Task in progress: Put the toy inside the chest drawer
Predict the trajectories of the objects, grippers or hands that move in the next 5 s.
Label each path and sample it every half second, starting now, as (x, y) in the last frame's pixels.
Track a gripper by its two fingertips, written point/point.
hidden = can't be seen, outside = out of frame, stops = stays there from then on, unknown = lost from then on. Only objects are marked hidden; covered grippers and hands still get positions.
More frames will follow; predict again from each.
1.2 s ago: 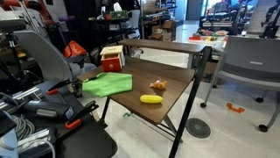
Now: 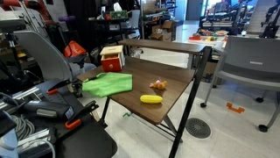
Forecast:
small orange plush toy: (159, 85) (159, 85) (159, 85) (159, 85) (159, 85) (159, 85) (159, 85) (159, 85) (159, 85) (161, 78) (147, 59)
gripper: outside/(52, 3) outside/(52, 3) (74, 7)/(70, 13) (98, 32)/(92, 34) (109, 52)/(105, 51) (127, 66)/(127, 63) (148, 79)/(149, 74) (158, 86)/(162, 80) (158, 88)/(162, 82) (160, 81)/(162, 78) (147, 59)/(148, 58)

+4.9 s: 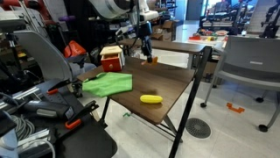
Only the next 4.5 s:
small orange plush toy: (150, 61) (122, 45) (104, 47) (105, 53) (107, 55) (110, 57) (110, 57) stops
gripper: (150, 62)/(151, 61) (121, 46)/(121, 45) (105, 48)/(104, 47) (105, 53)/(105, 52) (107, 57)/(107, 56) (111, 58)/(111, 57) (112, 60)/(111, 57) (113, 60)/(110, 56) (112, 52)/(109, 47) (108, 51)/(105, 46)

